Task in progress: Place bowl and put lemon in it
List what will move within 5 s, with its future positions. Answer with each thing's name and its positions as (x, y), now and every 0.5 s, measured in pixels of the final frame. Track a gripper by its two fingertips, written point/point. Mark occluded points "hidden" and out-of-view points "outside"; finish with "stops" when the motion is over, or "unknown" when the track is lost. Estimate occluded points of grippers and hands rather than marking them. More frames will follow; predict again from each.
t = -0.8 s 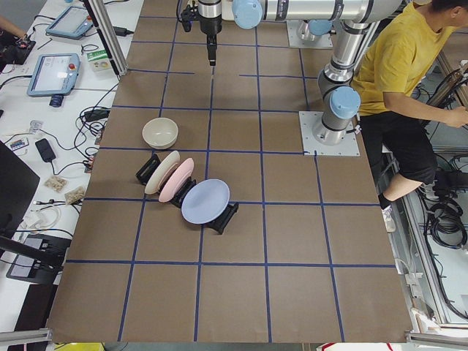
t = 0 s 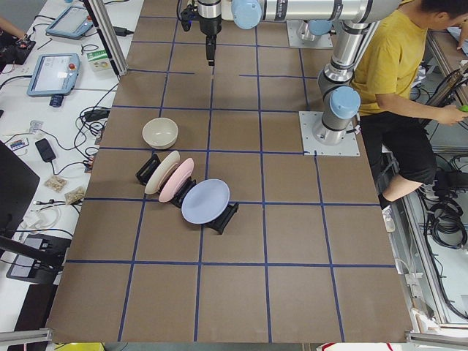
cream bowl: (160, 133) (160, 133) (160, 133) (160, 133) (160, 133) (163, 128) (168, 119) (172, 110) (183, 92) (195, 70) (202, 67)
right gripper: (211, 66)/(211, 62) (191, 97)/(191, 92) (170, 128)/(171, 122) (160, 145)/(161, 139) (160, 147)/(161, 142) (162, 143)/(162, 139) (165, 133)/(165, 130) (168, 124)/(168, 121) (179, 104)/(179, 102) (193, 82)/(193, 80) (199, 79)/(199, 76)

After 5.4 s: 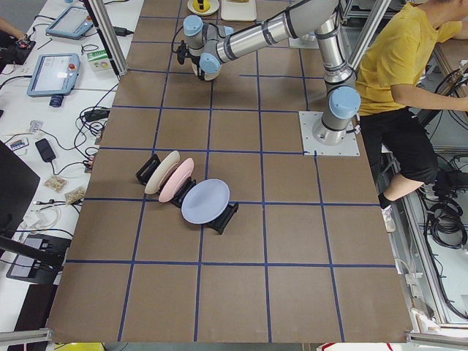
yellow lemon: (201, 5) (202, 23) (202, 41) (203, 53) (205, 59) (207, 66) stops
right gripper: (202, 80)/(202, 77) (205, 78)/(205, 74) (208, 76)/(208, 72) (211, 73)/(211, 69) (213, 70)/(213, 65) (216, 66)/(216, 62) (217, 64)/(217, 61) stops
left gripper: (201, 10)/(201, 4) (202, 27)/(202, 21) (203, 45)/(203, 39) (204, 57)/(204, 51) (206, 64)/(206, 57) (208, 71)/(208, 63) (208, 71)/(208, 63) (207, 69)/(207, 61) outside outside outside

